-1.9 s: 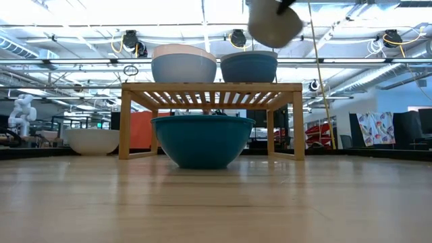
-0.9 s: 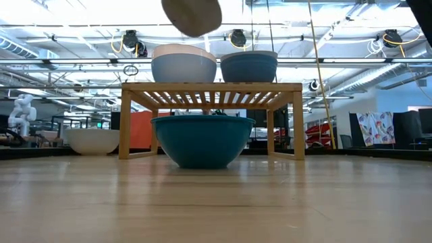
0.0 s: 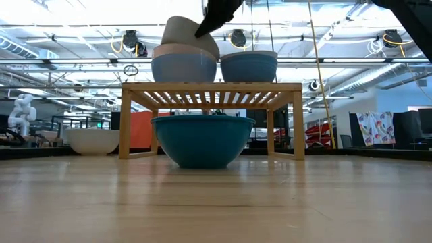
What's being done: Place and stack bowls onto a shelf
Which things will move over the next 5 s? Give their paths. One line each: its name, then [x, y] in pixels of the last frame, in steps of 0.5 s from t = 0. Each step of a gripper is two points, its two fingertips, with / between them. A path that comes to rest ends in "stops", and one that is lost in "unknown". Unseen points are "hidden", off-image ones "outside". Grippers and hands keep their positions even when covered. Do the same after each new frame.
beige bowl: [190, 41] [186, 48] [185, 57] [185, 61] stops
left gripper: outside outside outside outside outside outside [148, 57]/[151, 57] [115, 59]/[119, 57] outside outside outside

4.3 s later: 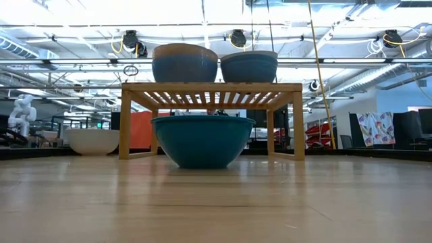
pink bowl: hidden hidden hidden hidden hidden [107, 35] [133, 33] [175, 29] [218, 24] [231, 30] [237, 37]
left gripper: outside outside outside outside outside [117, 17]/[115, 14] [138, 18]/[136, 14] [173, 19]/[171, 15] [208, 21]/[206, 17] [221, 27]/[221, 22] [229, 34]/[230, 29]

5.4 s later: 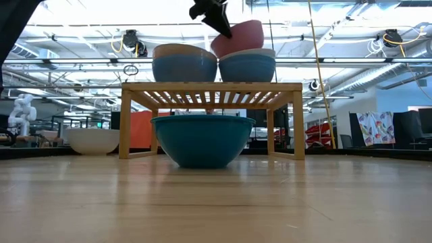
pink bowl: [239, 42] [239, 41] [238, 39] [242, 47] [247, 55] stops
left gripper: [230, 38]/[232, 33] [230, 38]/[232, 33] [231, 36]/[232, 32] [232, 36]/[234, 32] [234, 35]/[236, 32] [222, 9]/[224, 7] [170, 7]/[172, 5] [139, 32]/[143, 31] [116, 62]/[121, 62] [97, 91]/[103, 91] [90, 108]/[97, 109]

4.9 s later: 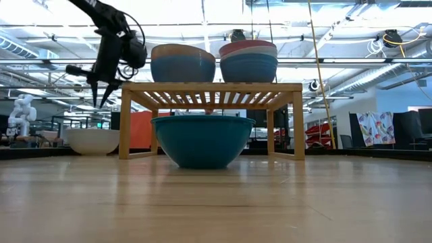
left gripper: [95, 107]/[101, 108] [85, 113]/[90, 115] [86, 121]/[90, 122] [85, 126]/[90, 125] [91, 121]/[97, 121] [86, 113]/[91, 113] [83, 128]/[88, 128] [86, 127]/[92, 126] [85, 127]/[91, 127] [82, 128]/[87, 128] [81, 128]/[87, 128]

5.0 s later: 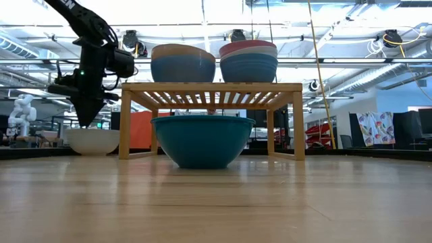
white bowl: [93, 141] [93, 139] [95, 140] [95, 141] [95, 141] [95, 141] [95, 141] [95, 140] [94, 139] [92, 133] [86, 103]
left gripper: [81, 128]/[87, 128] [76, 134]/[82, 134] [77, 133]/[84, 133] [97, 126]/[101, 126] [85, 127]/[91, 127] [81, 129]/[82, 128] [91, 126]/[89, 124] [93, 128]/[92, 125] [91, 133]/[92, 130] [89, 131]/[91, 128] [89, 100]/[91, 97]

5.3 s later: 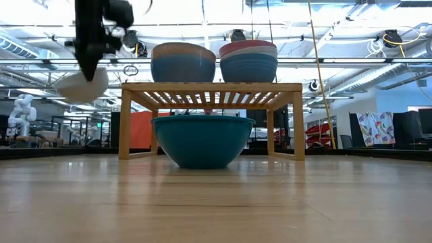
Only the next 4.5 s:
white bowl: [82, 86] [101, 43] [149, 26] [196, 16] [222, 8] [231, 21] [232, 29] [232, 27] [237, 26] [243, 36]
left gripper: [89, 82]/[90, 78] [108, 36]/[108, 32] [148, 15]/[149, 12] [191, 5]/[192, 2] outside [223, 20]/[224, 16] [221, 23]/[222, 19] [221, 23]/[223, 18] [224, 21]/[226, 17] [228, 15]/[230, 12]

